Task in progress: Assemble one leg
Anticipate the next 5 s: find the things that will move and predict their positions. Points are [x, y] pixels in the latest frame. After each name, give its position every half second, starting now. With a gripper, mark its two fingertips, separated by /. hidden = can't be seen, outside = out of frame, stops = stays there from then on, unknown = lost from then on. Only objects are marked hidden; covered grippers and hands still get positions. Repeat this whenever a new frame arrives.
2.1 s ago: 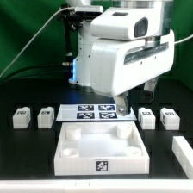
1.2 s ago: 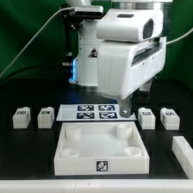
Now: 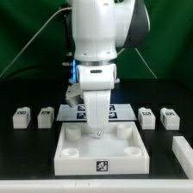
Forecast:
white square tabletop: [101, 148] [99, 148] [99, 148] [119, 154] [138, 161] stops
robot gripper: [98, 138]/[98, 121] [98, 134]/[98, 128] [97, 134]/[97, 128] [114, 140]/[114, 134] [131, 146]/[130, 140] [131, 150]/[129, 136] [133, 153]/[128, 132] [133, 149]/[129, 129] [149, 127]/[158, 111] [158, 112]/[185, 101] [158, 111]/[191, 105]

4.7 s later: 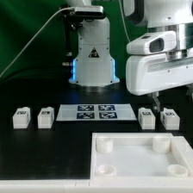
white table leg with tags: [170, 119] [170, 119] [170, 119] [170, 119] [170, 119] [173, 119] [173, 118] [174, 118] [169, 97] [169, 94] [176, 92]
robot gripper: [158, 111]/[191, 103] [158, 111]/[191, 106] [159, 112]/[191, 110] [160, 118]/[191, 118] [161, 120]/[190, 120] [166, 122]/[183, 122] [167, 122]/[182, 122] [167, 122]/[182, 122] [163, 98]/[179, 96] [162, 87]/[180, 85] [166, 79]/[186, 76]

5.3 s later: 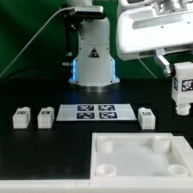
white table leg with tags: [184, 87] [175, 109] [175, 118] [175, 129] [179, 142] [182, 148] [180, 151] [180, 150] stops
robot gripper: [173, 71]/[191, 68] [165, 91]/[187, 89] [163, 100]/[187, 97] [163, 110]/[186, 107] [167, 123]/[190, 120] [170, 130]/[191, 127] [165, 136]/[191, 132] [160, 138]/[191, 134] [160, 137]/[191, 133] [159, 135]/[191, 132] [158, 135]/[191, 133]

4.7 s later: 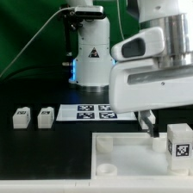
white table leg with tags: [180, 150] [178, 150] [175, 150] [176, 151] [179, 152] [180, 152] stops
robot gripper: [157, 135]/[191, 132] [159, 135]/[190, 133] [161, 136]/[186, 135] [166, 135]/[186, 140] [173, 132]/[189, 146] [169, 128]/[191, 145] [161, 130]/[191, 141] [160, 141]/[191, 140] [170, 140]/[191, 141] [169, 139]/[191, 143] [168, 138]/[191, 145]

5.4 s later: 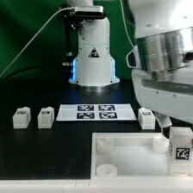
robot gripper: [167, 137]/[191, 147] [158, 140]/[191, 141] [165, 143]/[191, 144] [171, 142]/[188, 148] [177, 139]/[185, 153] [167, 139]/[191, 150] [161, 143]/[191, 148] [155, 145]/[191, 144] [165, 143]/[185, 148] [176, 140]/[178, 152] [169, 142]/[181, 152]

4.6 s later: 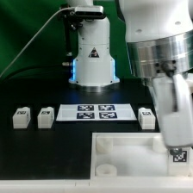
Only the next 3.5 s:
white square tabletop: [139, 161] [139, 161] [139, 161] [139, 161] [139, 161] [139, 158] [137, 151] [134, 155]
white table leg with tags: [179, 155] [180, 155] [180, 155] [179, 155] [177, 155] [176, 155] [175, 154] [174, 155]
robot gripper: [178, 140]/[176, 153] [167, 142]/[183, 151] [155, 145]/[189, 149] [151, 147]/[191, 148] [157, 147]/[187, 150] [165, 145]/[178, 155] [173, 141]/[169, 155] [175, 140]/[166, 157]

